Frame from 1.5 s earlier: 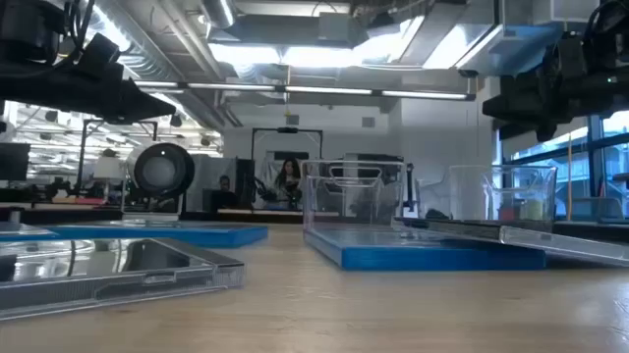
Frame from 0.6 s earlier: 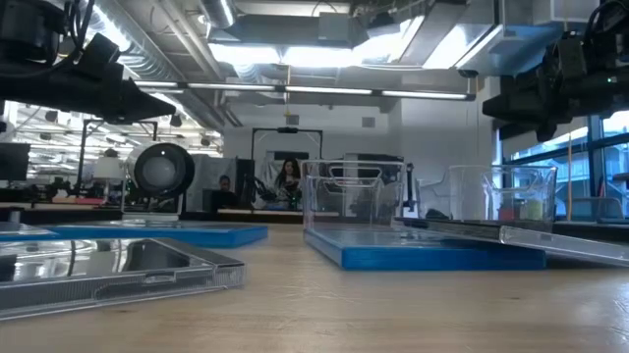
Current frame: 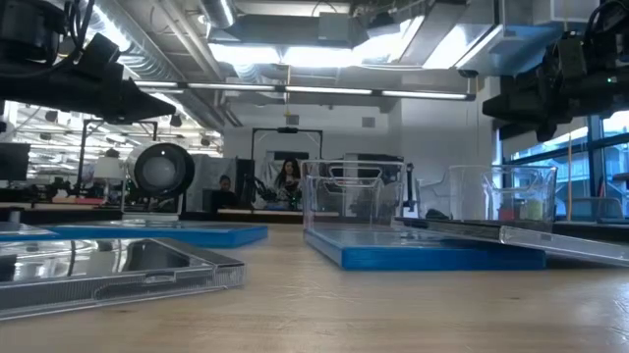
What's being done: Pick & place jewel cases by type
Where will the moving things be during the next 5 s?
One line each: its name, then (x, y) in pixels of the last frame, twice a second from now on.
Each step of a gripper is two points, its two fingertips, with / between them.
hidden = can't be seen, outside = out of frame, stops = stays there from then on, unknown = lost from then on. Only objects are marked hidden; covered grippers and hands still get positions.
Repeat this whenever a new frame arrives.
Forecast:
robot's right gripper: (483, 106)/(483, 110) (483, 106)/(483, 110) (483, 106)/(483, 110) (483, 106)/(483, 110) (483, 106)/(483, 110) (483, 106)/(483, 110) (483, 106)/(482, 110) (483, 105)/(482, 109) (482, 91)/(482, 103) stops

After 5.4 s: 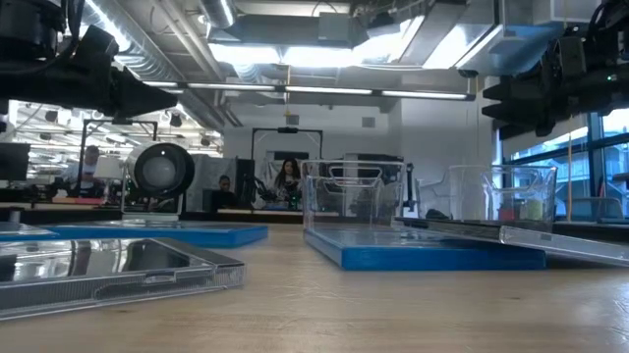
robot's left gripper: (177, 105)/(178, 103) (175, 109)/(178, 104) (180, 60)/(173, 47) (246, 60)/(242, 58) (338, 85)/(329, 100) (405, 122)/(398, 143) (430, 157)/(427, 165) (430, 182)/(428, 185) (420, 217)/(420, 217) (411, 224)/(411, 224) (409, 226)/(409, 226)
robot's right gripper: (482, 95)/(482, 111) (483, 97)/(482, 112) (488, 78)/(481, 99) (472, 75)/(466, 104) (489, 142)/(494, 175) (502, 170)/(512, 202) (512, 183)/(526, 214) (512, 185)/(527, 215) (506, 186)/(523, 216) (516, 213)/(537, 241) (502, 206)/(518, 237)

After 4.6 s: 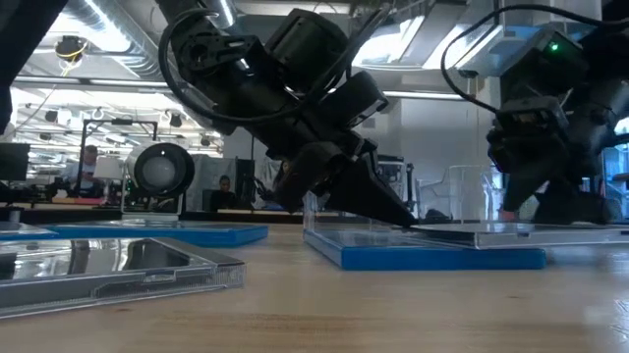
clear jewel case with black spine: (514, 234) (514, 225) (513, 215) (512, 206) (507, 200) (495, 194) (477, 184) (462, 178) (454, 168) (429, 122) (404, 76)
robot's left gripper: (411, 224)/(411, 224) (410, 226)/(410, 226) (412, 222)/(412, 222) (409, 221)/(409, 221) (405, 216)/(405, 217) (400, 182)/(400, 183) (361, 101)/(361, 101) (298, 60)/(298, 59) (277, 70)/(277, 70) (261, 97)/(261, 97) (262, 100)/(262, 99)
robot's right gripper: (503, 210)/(523, 238) (501, 201)/(516, 234) (491, 178)/(501, 216) (496, 174)/(504, 207) (498, 183)/(502, 196) (496, 178)/(500, 191) (471, 142)/(470, 156) (464, 139)/(463, 144) (456, 134)/(455, 139) (432, 96)/(431, 100) (423, 66)/(422, 71)

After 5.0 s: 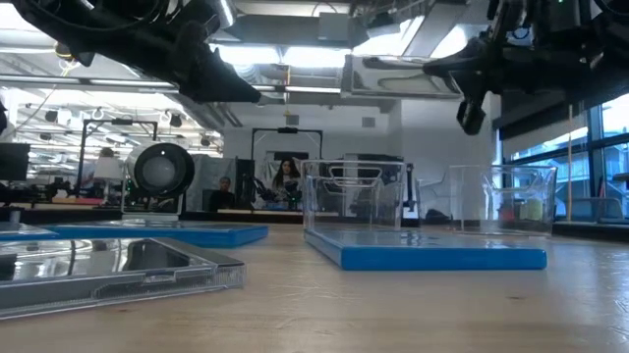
clear jewel case with black spine: (404, 76) (393, 100) (381, 123) (367, 157) (352, 191) stops
robot's right gripper: (423, 66)/(422, 71) (415, 69)/(415, 72) (391, 103)/(392, 106) (368, 145)/(370, 147) (360, 168)/(362, 170) (357, 168)/(360, 171) stops

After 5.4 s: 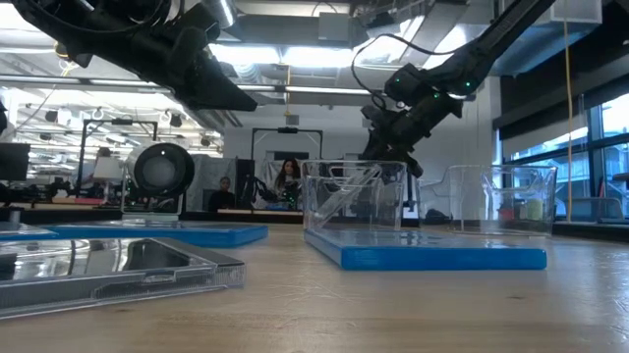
clear jewel case with black spine: (347, 195) (349, 205) (351, 215) (353, 223) stops
robot's left gripper: (257, 109)/(258, 109) (257, 109)/(258, 109) (257, 110)/(257, 109) (257, 109)/(257, 109) (257, 109)/(258, 109) (257, 109)/(258, 109) (256, 112)/(259, 105) (266, 79)/(258, 59) (286, 132)/(278, 119) (298, 202)/(302, 195) (288, 221)/(284, 217)
robot's right gripper: (356, 167)/(363, 174) (359, 171)/(364, 175) (374, 180)/(378, 181) (355, 107)/(357, 111) (352, 98)/(350, 103) (365, 105)/(364, 111) (399, 117)/(393, 123) (463, 154)/(453, 158) (484, 189)/(473, 191) (467, 182)/(455, 184) (457, 182)/(452, 186)

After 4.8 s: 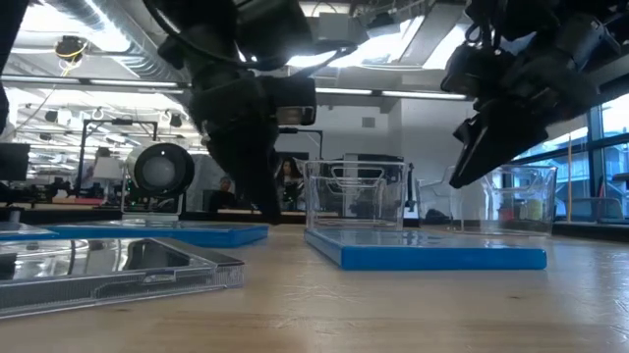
blue plastic disc case: (422, 249) (425, 249) (429, 249) (431, 249) (432, 249) (433, 249) (439, 250) (449, 252) (460, 254) (471, 252) (473, 251)
robot's left gripper: (281, 224)/(279, 220) (288, 229)/(281, 231) (309, 247)/(313, 249) (321, 244)/(324, 244) (321, 243)/(324, 244) (321, 243)/(325, 244) (321, 243)/(327, 242) (334, 255)/(340, 254) (355, 269)/(360, 265) (373, 254)/(375, 253) (376, 252)/(375, 253)
robot's right gripper: (459, 181)/(452, 184) (452, 178)/(456, 188) (452, 179)/(459, 190) (462, 203)/(466, 208) (475, 221)/(482, 229) (461, 219)/(484, 238) (448, 229)/(474, 250) (422, 230)/(450, 256) (421, 213)/(443, 243) (436, 226)/(457, 249) (433, 222)/(454, 248)

